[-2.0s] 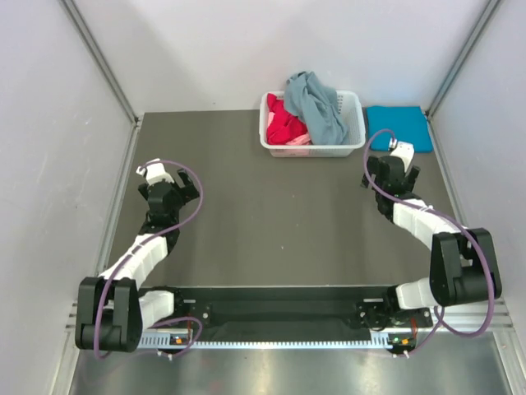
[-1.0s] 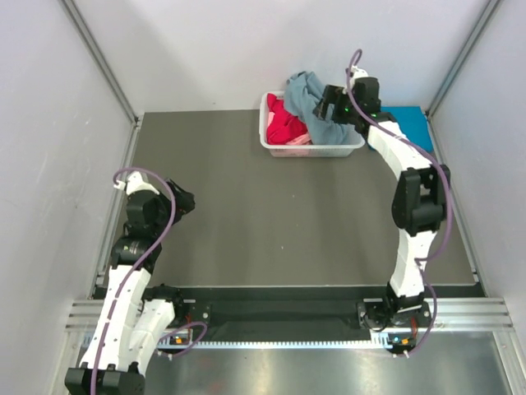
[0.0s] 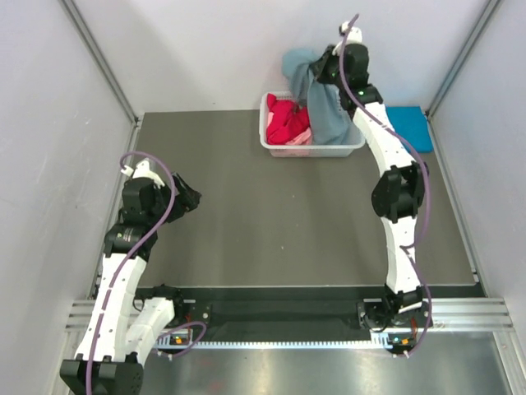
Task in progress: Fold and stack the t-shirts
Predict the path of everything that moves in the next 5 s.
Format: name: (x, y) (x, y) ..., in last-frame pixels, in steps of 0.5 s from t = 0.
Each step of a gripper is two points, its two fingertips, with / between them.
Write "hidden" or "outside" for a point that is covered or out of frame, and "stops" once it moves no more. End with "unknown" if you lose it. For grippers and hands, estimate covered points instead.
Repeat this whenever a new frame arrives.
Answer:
grey-blue t-shirt: (321, 99) (312, 149) (304, 215) (301, 239) (301, 239) (296, 237) (287, 234) (281, 230) stops
robot's left gripper: (179, 205)/(199, 194) (181, 204)/(200, 192) (180, 199)/(198, 187) (187, 212)/(204, 200) (184, 230)/(201, 219) (159, 218)/(178, 207) (154, 216)/(173, 204) (187, 221)/(207, 207) (236, 232)/(256, 221) (255, 234)/(268, 229) (257, 233)/(257, 233)
robot's right gripper: (309, 66)/(310, 66) (314, 2)/(315, 2) (307, 164)/(332, 158) (270, 218)/(291, 210) (262, 236)/(271, 230) (215, 190)/(215, 190) (289, 166)/(290, 166) (327, 212)/(344, 212) (297, 218)/(320, 212) (284, 200)/(301, 193) (291, 198)/(292, 198)

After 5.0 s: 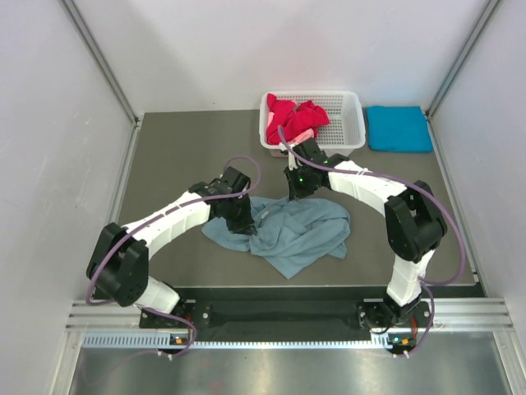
grey-blue t-shirt: (281, 230) (277, 215) (228, 203) (155, 219) (200, 206) (201, 204) (176, 211) (139, 220) (267, 222) (299, 234) (299, 234)
robot's left gripper: (255, 233)/(255, 233) (229, 176)/(229, 176) (133, 148)/(133, 148) (130, 119)/(130, 119) (181, 119)/(181, 119) (179, 118)/(179, 118) (112, 126)/(112, 126) (122, 89)/(122, 89) (290, 138)/(298, 139) (245, 163)/(269, 165) (225, 234)/(246, 232)
robot's right gripper: (291, 198)/(292, 198) (307, 150)/(307, 150) (269, 162)/(269, 162) (282, 99)/(283, 99) (212, 224)/(225, 200) (193, 211)/(206, 194) (158, 201)/(158, 200) (180, 204)/(180, 203) (337, 192)/(338, 192) (358, 208)/(384, 214) (296, 236)/(314, 230)

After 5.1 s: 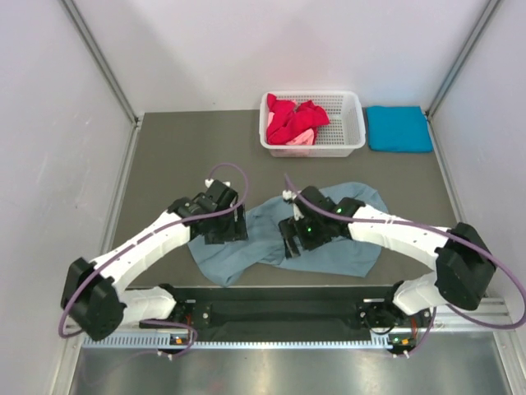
robot's left gripper: (225, 241)/(247, 238) (226, 275)/(247, 275) (228, 262)/(228, 262) (217, 268)/(238, 267) (226, 261)/(226, 261) (203, 210)/(205, 209) (187, 206)/(205, 200) (199, 255)/(209, 250) (203, 260)/(212, 253) (208, 253)/(215, 248) (211, 249)/(211, 249)
robot's right gripper: (287, 255)/(308, 246) (293, 267)/(308, 259) (310, 255)/(310, 255) (285, 260)/(300, 252) (303, 249)/(303, 249) (324, 207)/(325, 207) (317, 190)/(333, 185) (278, 252)/(290, 244) (279, 249)/(290, 242) (283, 252)/(294, 246) (279, 253)/(292, 245)

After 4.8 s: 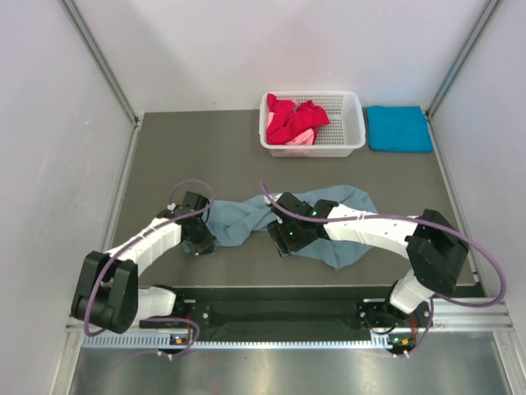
grey-blue t-shirt: (294, 225) (294, 225) (294, 225) (294, 225) (294, 224) (294, 221) (293, 209) (294, 180) (296, 152) (314, 136) (307, 145)
robot's left gripper: (212, 250)/(212, 250) (209, 243)/(209, 243) (211, 246)/(211, 246) (211, 246)/(211, 246) (211, 247)/(211, 247) (207, 234)/(207, 234) (185, 191)/(185, 191) (168, 158)/(168, 158) (158, 122)/(158, 122) (115, 79)/(115, 79) (115, 32)/(115, 32)
robot's right gripper: (281, 254)/(295, 245) (279, 255)/(289, 249) (284, 251)/(289, 247) (283, 246)/(292, 240) (283, 241)/(283, 241) (299, 231)/(299, 230) (377, 172)/(377, 172) (426, 124)/(427, 124) (472, 56)/(472, 56) outside outside

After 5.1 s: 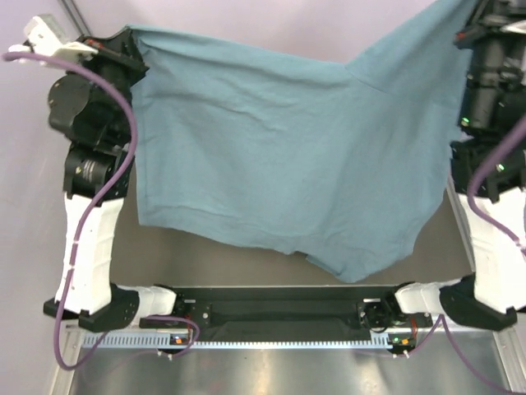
grey-blue t-shirt: (304, 148) (290, 100) (302, 98) (296, 127) (291, 98) (289, 87) (263, 184) (262, 251) (264, 253) (269, 217) (274, 175)
robot's left gripper: (125, 28)/(125, 28) (103, 12)/(103, 12) (35, 21)/(35, 21) (77, 2)/(77, 2) (100, 3)/(100, 3) (32, 32)/(32, 32) outside (173, 137)/(173, 137) (190, 152)/(190, 152) (193, 130)/(193, 130) (126, 69)/(126, 69)
robot's right gripper: outside outside outside outside outside outside outside (384, 129)/(384, 129) (375, 151)/(375, 151) (377, 123)/(377, 123) (447, 81)/(447, 81)

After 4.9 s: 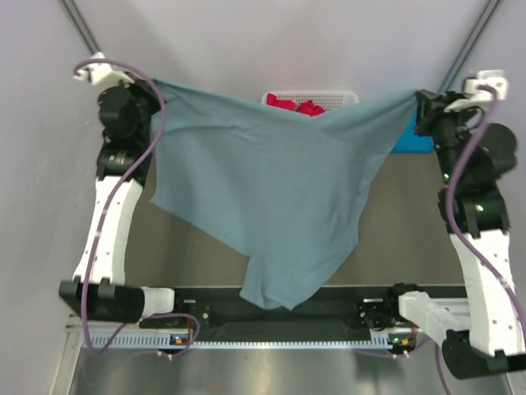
grey-blue t-shirt: (273, 178) (275, 166) (255, 238) (256, 239) (260, 246) (260, 240) (261, 236) (261, 235) (261, 237) (257, 243) (255, 249)
robot's left gripper: (152, 81)/(152, 81) (31, 81)/(31, 81) outside (134, 64)/(134, 64) (202, 154)/(202, 154) (205, 130)/(205, 130) (200, 134)/(200, 134) (198, 134)/(198, 134) (201, 137)/(201, 137) (190, 146)/(190, 146) (179, 151)/(179, 151)
robot's right gripper: (421, 90)/(421, 90) (524, 104)/(524, 104) outside (413, 93)/(413, 93) (373, 159)/(374, 159) (373, 139)/(373, 139) (366, 123)/(366, 123) (360, 126)/(360, 126) (359, 134)/(359, 134) (335, 169)/(335, 169) (326, 189)/(326, 189)

